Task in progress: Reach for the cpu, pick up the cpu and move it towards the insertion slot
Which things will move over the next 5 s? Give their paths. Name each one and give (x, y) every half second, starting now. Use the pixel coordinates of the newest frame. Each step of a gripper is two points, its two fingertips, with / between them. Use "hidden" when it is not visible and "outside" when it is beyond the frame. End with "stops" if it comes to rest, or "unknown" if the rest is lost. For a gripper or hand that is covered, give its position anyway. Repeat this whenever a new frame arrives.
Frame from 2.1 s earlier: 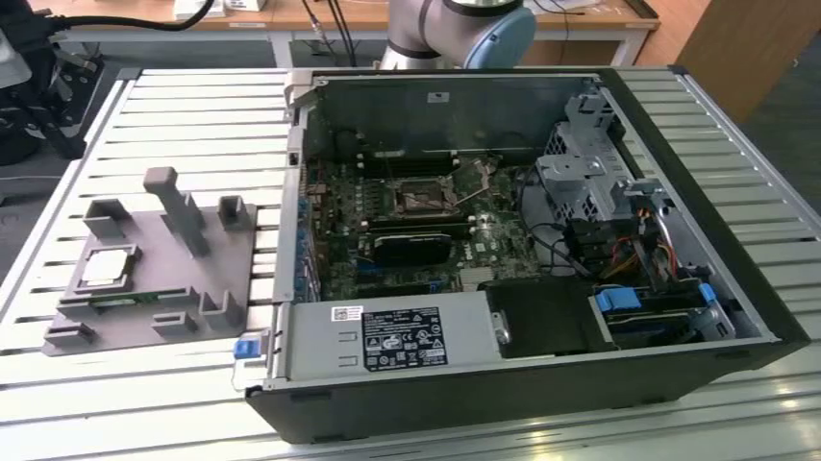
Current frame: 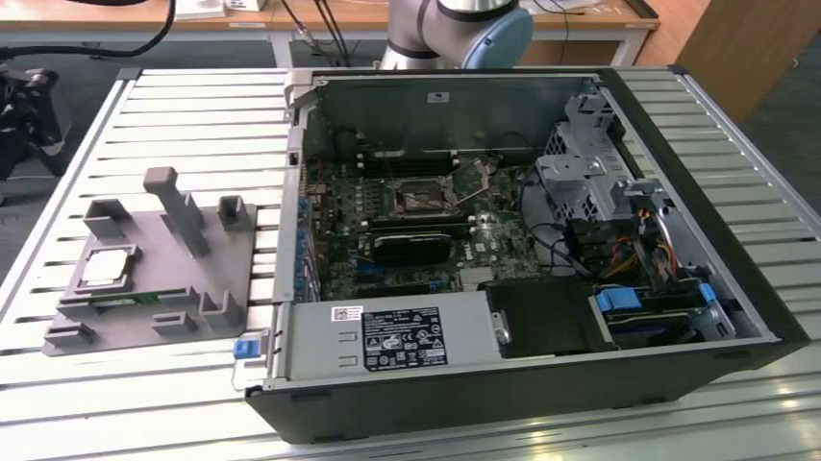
gripper: (61, 165)/(18, 167) (75, 170)/(6, 174) (83, 175)/(4, 179) (89, 180)/(4, 185) (93, 187)/(10, 192) (96, 193)/(14, 199) (99, 200)/(19, 205) (103, 206)/(23, 211) (106, 211)/(28, 217) (110, 217)/(33, 222) (114, 222)/(38, 228)

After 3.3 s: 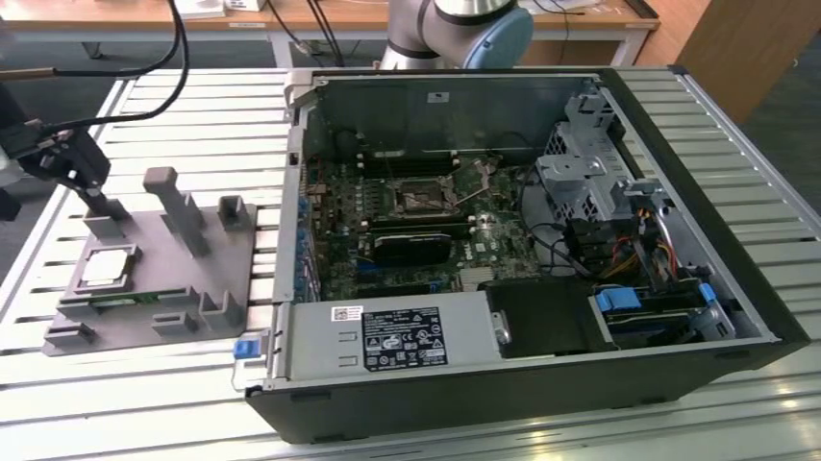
gripper: (101, 203)/(21, 209) (105, 209)/(26, 215) (109, 215)/(31, 220) (113, 220)/(36, 226) (116, 225)/(41, 231) (119, 230)/(45, 236) (122, 235)/(49, 241) (125, 240)/(53, 246) (129, 245)/(58, 251) (132, 250)/(62, 255) (136, 253)/(67, 259)

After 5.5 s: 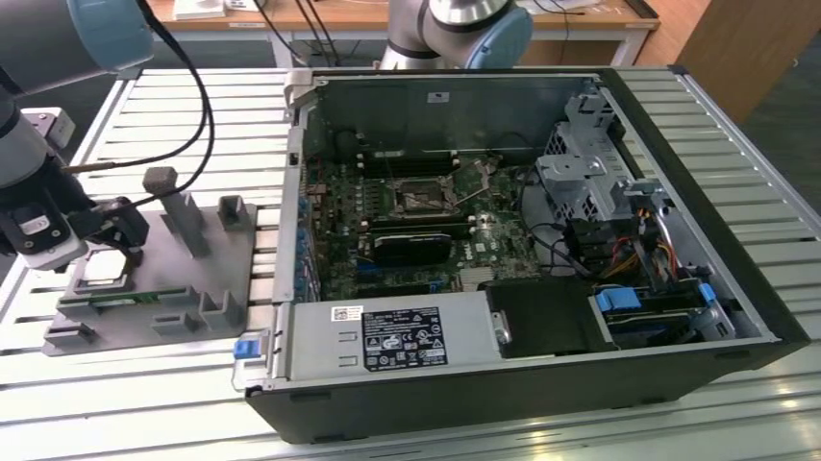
silver square CPU: (105, 268) (105, 268) (105, 268) (105, 268) (105, 268) (105, 268) (104, 267) (99, 261) (95, 258) (91, 254) (87, 251)
gripper: (139, 257)/(72, 263) (140, 260)/(75, 266) (137, 262)/(79, 267) (136, 261)/(83, 266) (133, 263)/(87, 267) (133, 263)/(87, 267) (130, 264)/(91, 267) (126, 259)/(86, 262) (122, 254)/(81, 257) (121, 253)/(80, 257) (117, 249)/(76, 252)

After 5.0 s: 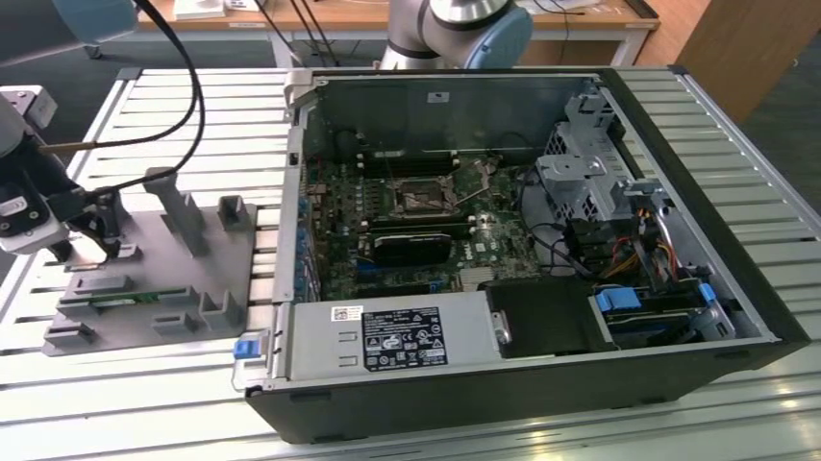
silver square CPU: (87, 251) (83, 246) (78, 242) (73, 237) (69, 233) (65, 228) (60, 223) (55, 217) (50, 211) (44, 203) (37, 195)
gripper: (117, 249)/(76, 252) (113, 244)/(71, 247) (108, 239)/(66, 242) (104, 233)/(61, 237) (102, 229)/(58, 232) (99, 224)/(55, 228) (95, 220)/(51, 223) (91, 214)/(46, 218) (86, 207)/(40, 210) (81, 200)/(34, 204) (74, 192)/(26, 195)

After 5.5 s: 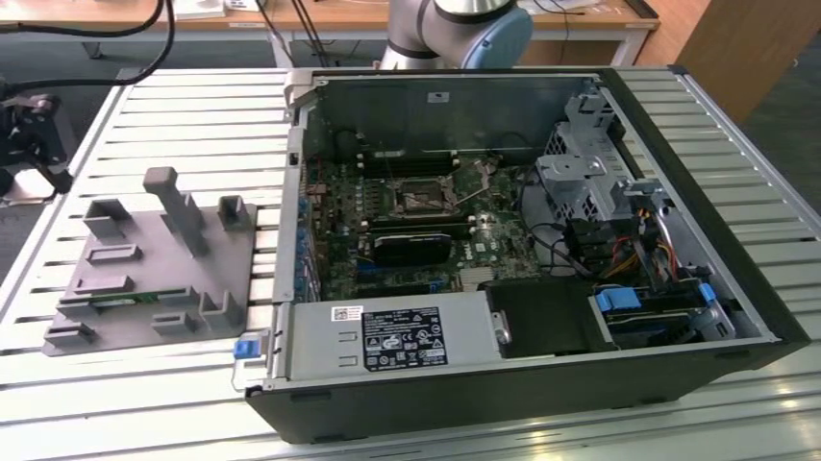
silver square CPU: (29, 187) (23, 179) (16, 171) (8, 161) (1, 149) (0, 141) hidden hidden (0, 110) (13, 110) (29, 109)
gripper: (68, 183)/(18, 186) (62, 175)/(11, 178) (56, 168)/(4, 171) (49, 158)/outside (41, 147)/outside (34, 137)/outside (24, 124)/outside (12, 109)/outside (21, 106)/outside (42, 105)/outside (65, 104)/(7, 106)

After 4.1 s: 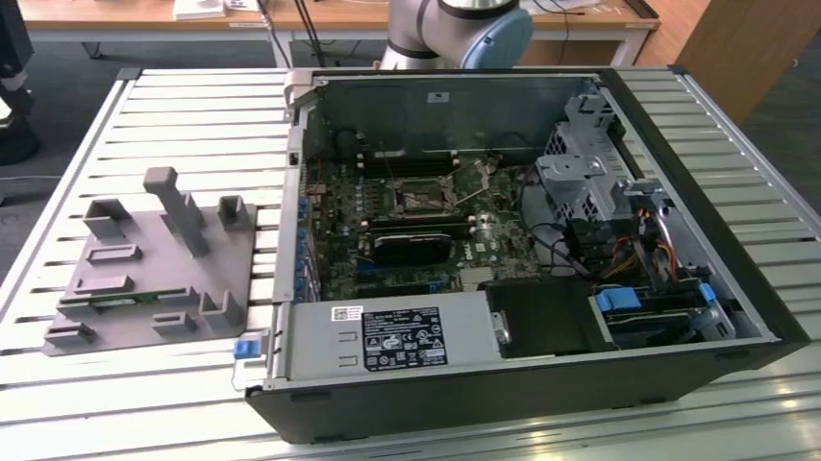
silver square CPU: (0, 110) (16, 110) (32, 109) (53, 107) (76, 106) (98, 105) (120, 104) (140, 103) (160, 102) (180, 100) (199, 99)
gripper: (25, 105)/outside (47, 105)/outside (69, 104)/(12, 106) (91, 103)/(35, 105) (115, 102)/(59, 104) (137, 102)/(82, 103) (157, 100)/(103, 102) (178, 99)/(125, 101) (196, 97)/(144, 99) (212, 96)/(160, 98) (231, 95)/(180, 96)

